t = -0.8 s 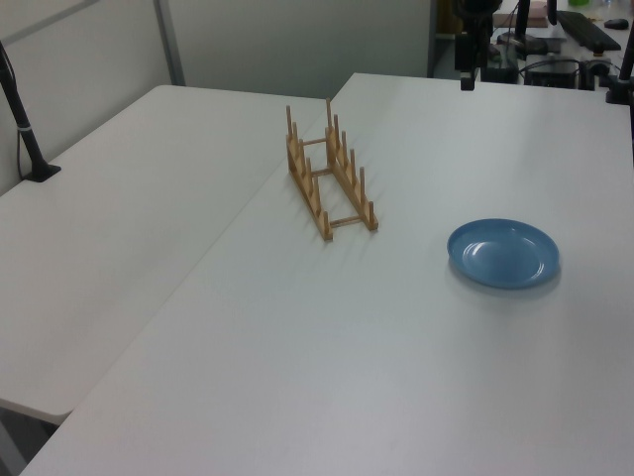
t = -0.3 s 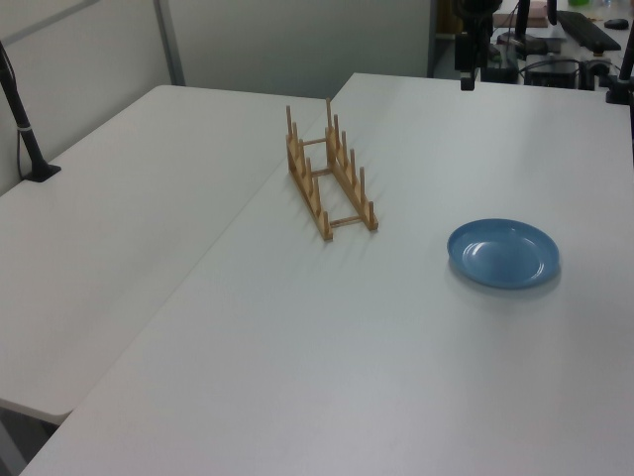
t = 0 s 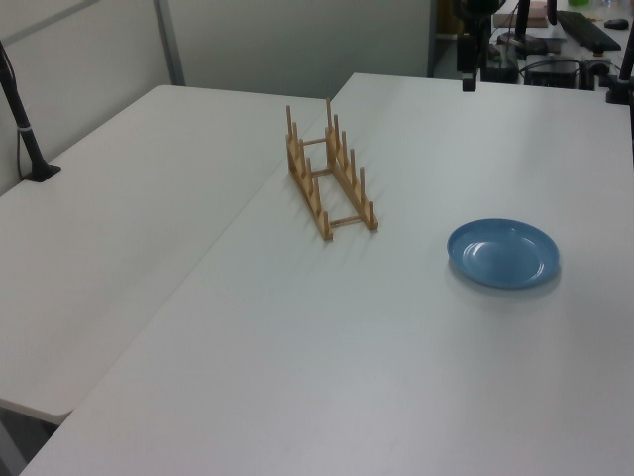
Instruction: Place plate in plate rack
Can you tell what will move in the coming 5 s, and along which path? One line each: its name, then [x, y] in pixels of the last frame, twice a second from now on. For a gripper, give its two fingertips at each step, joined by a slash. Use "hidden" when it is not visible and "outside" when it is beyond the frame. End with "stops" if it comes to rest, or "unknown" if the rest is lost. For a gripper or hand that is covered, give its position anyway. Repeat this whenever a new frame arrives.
blue plate: [503, 254] [503, 254] [503, 254] [511, 253] [515, 252] [475, 209] [420, 153] [369, 111] [336, 91] [325, 96] [317, 107]
gripper: [480, 70]/[469, 91] [483, 119]/[502, 136] [496, 192]/[518, 207] [499, 220]/[504, 226] [497, 222]/[498, 223] [464, 178]/[465, 179] [427, 118]/[427, 119] [392, 66]/[391, 67] [371, 63]/[370, 65] [360, 59]/[359, 60] [352, 74]/[351, 75]

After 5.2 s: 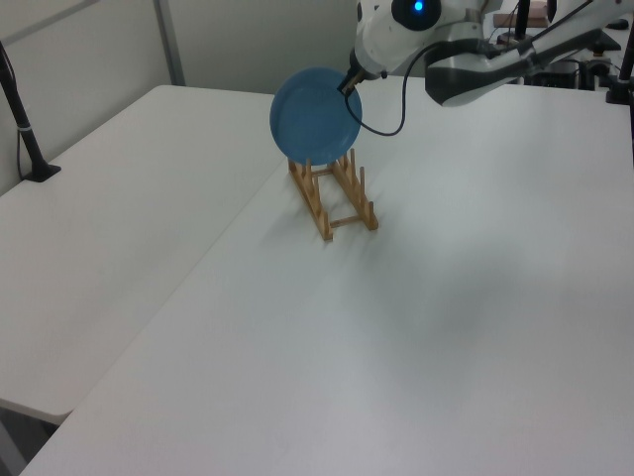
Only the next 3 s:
blue plate: [316, 116] [321, 133] [327, 140] stops
gripper: [349, 81]/[348, 82] [352, 96]/[351, 97] [359, 93]/[346, 112] [357, 87]/[333, 113] [394, 94]/[365, 114] [450, 80]/[436, 102] unknown

